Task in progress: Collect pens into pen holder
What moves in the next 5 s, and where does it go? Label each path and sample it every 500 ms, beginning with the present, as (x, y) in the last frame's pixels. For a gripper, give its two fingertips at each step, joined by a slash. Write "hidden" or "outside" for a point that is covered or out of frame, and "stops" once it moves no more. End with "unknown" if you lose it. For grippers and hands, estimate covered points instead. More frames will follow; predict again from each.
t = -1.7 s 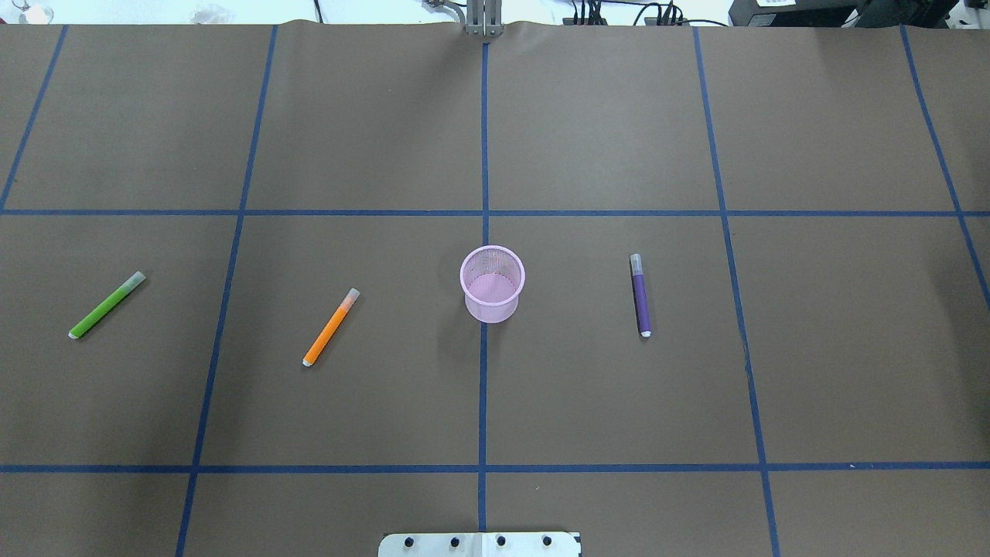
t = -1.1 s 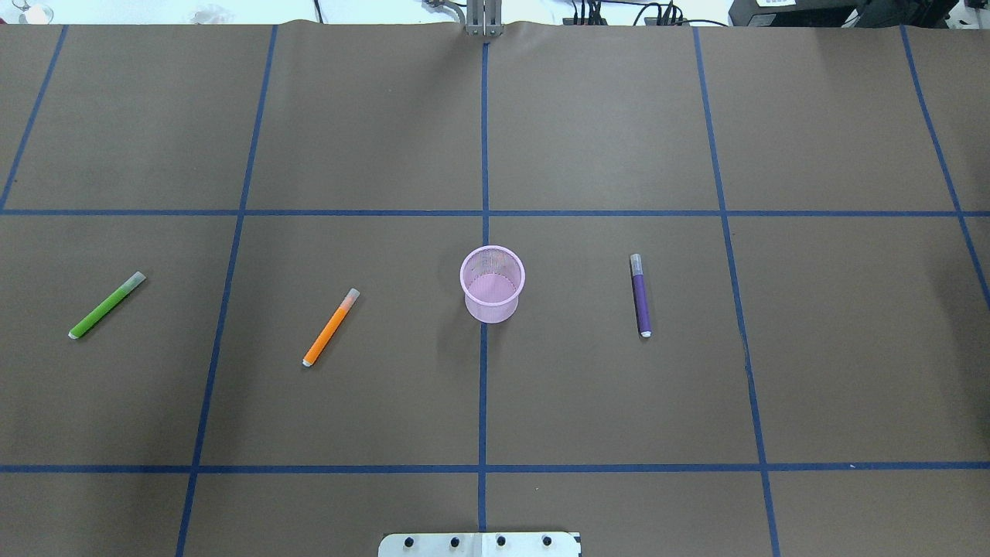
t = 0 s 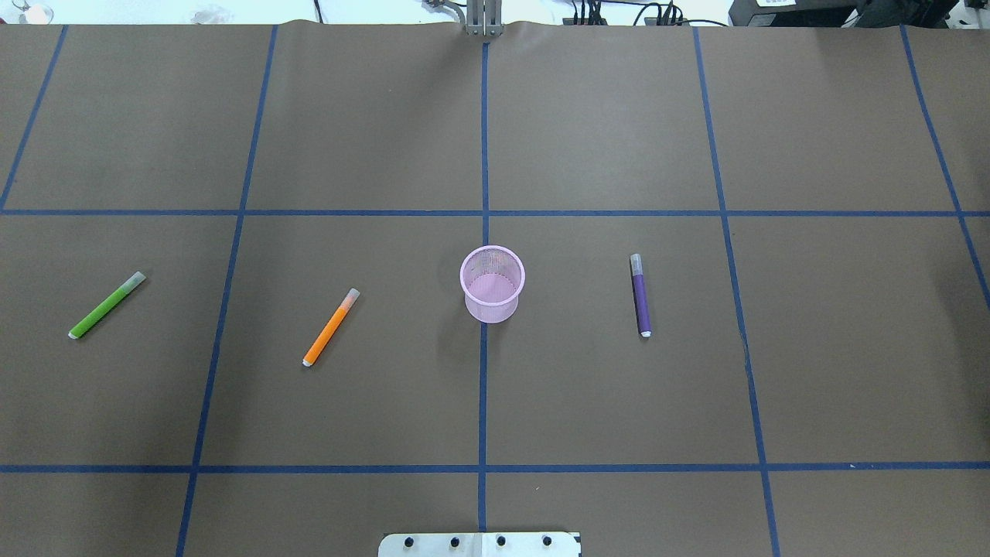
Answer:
yellow pen: hidden hidden hidden (896, 197) (785, 201) (619, 214) (545, 237) (515, 245) (499, 266) (489, 272) (494, 272)
robot's left gripper: outside outside outside outside outside outside outside outside outside (4, 159)/(59, 179) (56, 200)/(100, 235)
robot's right gripper: outside outside outside (951, 208)/(961, 208) (775, 195)/(785, 198) (608, 214)/(618, 219) (543, 237)/(552, 243) (518, 237)/(527, 244) (510, 262)/(520, 269) (507, 251)/(557, 287) (600, 244)/(661, 272)

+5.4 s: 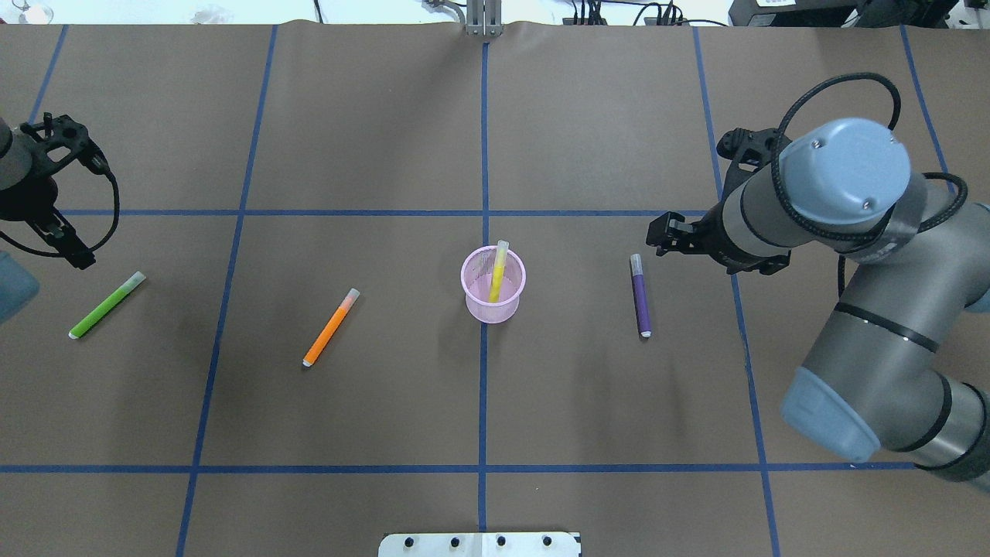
green pen: (107, 305) (107, 305) (107, 305) (107, 305) (106, 304) (111, 298) (142, 273) (210, 230) (339, 184) (446, 177) (481, 215)
robot's left gripper: (52, 225)/(88, 265) (80, 251)/(116, 287) (82, 274)/(118, 309) (89, 284)/(120, 315) (94, 291)/(117, 314) (100, 299)/(111, 309) (121, 287)/(127, 293) (209, 224)/(216, 231) (347, 181)/(355, 188) (454, 173)/(463, 181) (495, 219)/(504, 227)
robot's right gripper: (662, 250)/(726, 266) (726, 232)/(790, 243) (749, 228)/(813, 238) (754, 228)/(818, 238) (754, 228)/(819, 238) (755, 228)/(819, 238) (758, 224)/(823, 234) (770, 210)/(835, 223) (783, 204)/(848, 216) stops

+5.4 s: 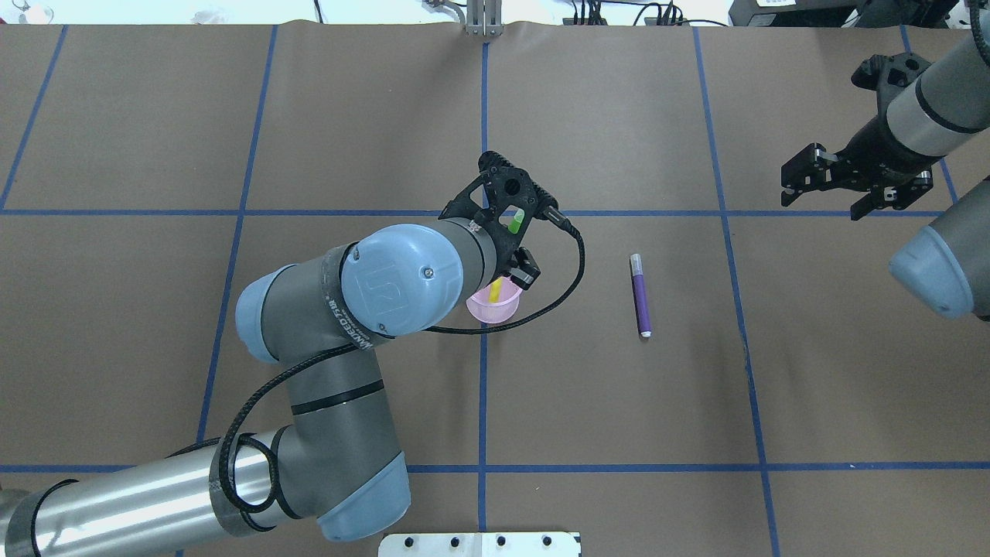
green pen: (507, 243) (510, 258) (502, 272) stops
purple pen: (640, 296) (640, 296) (640, 296) (640, 296) (640, 296) (640, 296) (640, 296) (640, 296) (640, 296) (643, 292) (633, 273)
robot's left gripper: (506, 233)/(515, 240) (507, 246)/(516, 254) (492, 227)/(525, 254) (388, 170)/(443, 207) (250, 179)/(308, 206) (228, 189)/(287, 214) stops
robot's right gripper: (785, 202)/(849, 214) (785, 202)/(849, 214) (766, 205)/(828, 216) (678, 249)/(737, 263) (641, 280)/(693, 291) (642, 287)/(694, 295) (628, 289)/(680, 294) (617, 286)/(664, 289) (622, 294)/(655, 296) (637, 295)/(651, 296) (636, 267)/(647, 268)

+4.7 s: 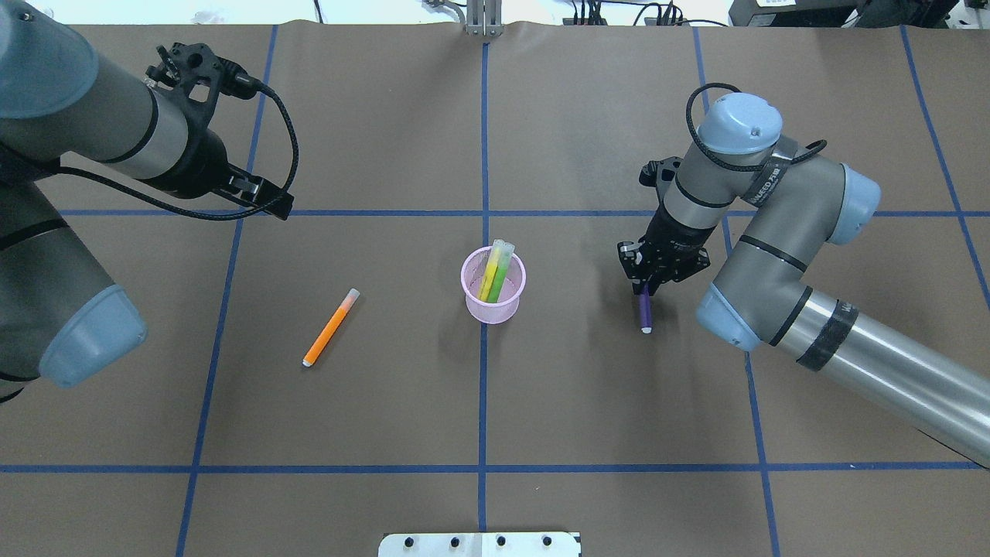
purple pen: (643, 291) (628, 264) (583, 256) (532, 254) (517, 263) hidden hidden hidden (501, 277) stops
robot's left gripper: (226, 187)/(286, 212) (225, 188)/(285, 212) (225, 188)/(285, 213) (225, 189)/(285, 214) (225, 189)/(286, 214) (225, 188)/(285, 213) (226, 190)/(286, 214) (249, 207)/(303, 233) (275, 253)/(324, 283) (290, 260)/(333, 295) (304, 287)/(350, 320)
robot's right gripper: (637, 291)/(648, 291) (632, 254)/(644, 256) (580, 248)/(591, 254) (543, 236)/(553, 244) (528, 242)/(538, 250) (520, 254)/(530, 262) (502, 245)/(548, 279) (598, 220)/(657, 255) (790, 202)/(859, 220) (941, 204)/outside (973, 213)/outside

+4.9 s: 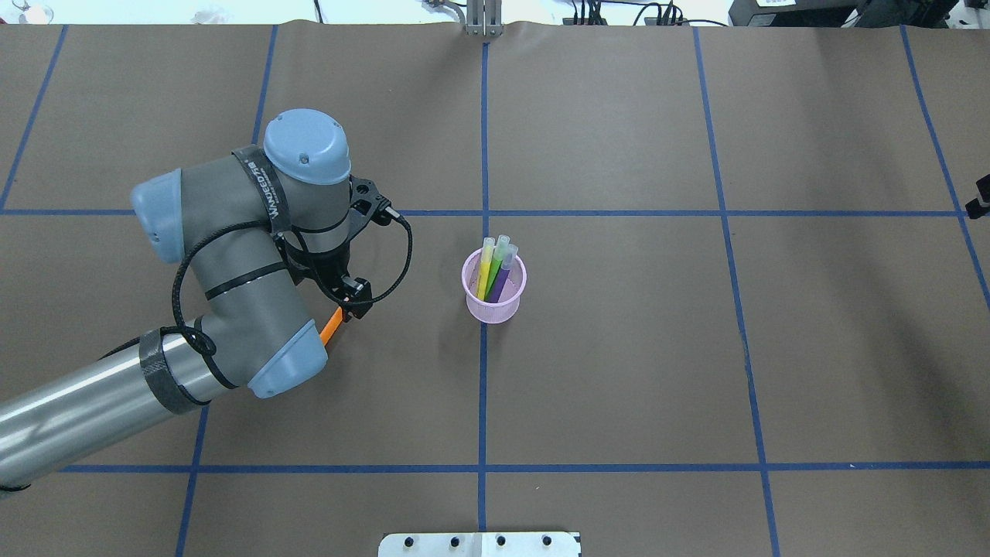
orange pen: (331, 328) (331, 328) (331, 328) (331, 328) (331, 328) (331, 328) (331, 328) (331, 325) (360, 290) (391, 253) (472, 203)
robot's left gripper: (302, 283)/(348, 316) (318, 306)/(361, 334) (321, 310)/(355, 333) (322, 314)/(350, 333) (324, 316)/(348, 332) (323, 316)/(347, 332) (323, 317)/(345, 331) (325, 320)/(339, 330) (336, 312)/(344, 317) (389, 249)/(398, 254) (477, 194)/(487, 201)

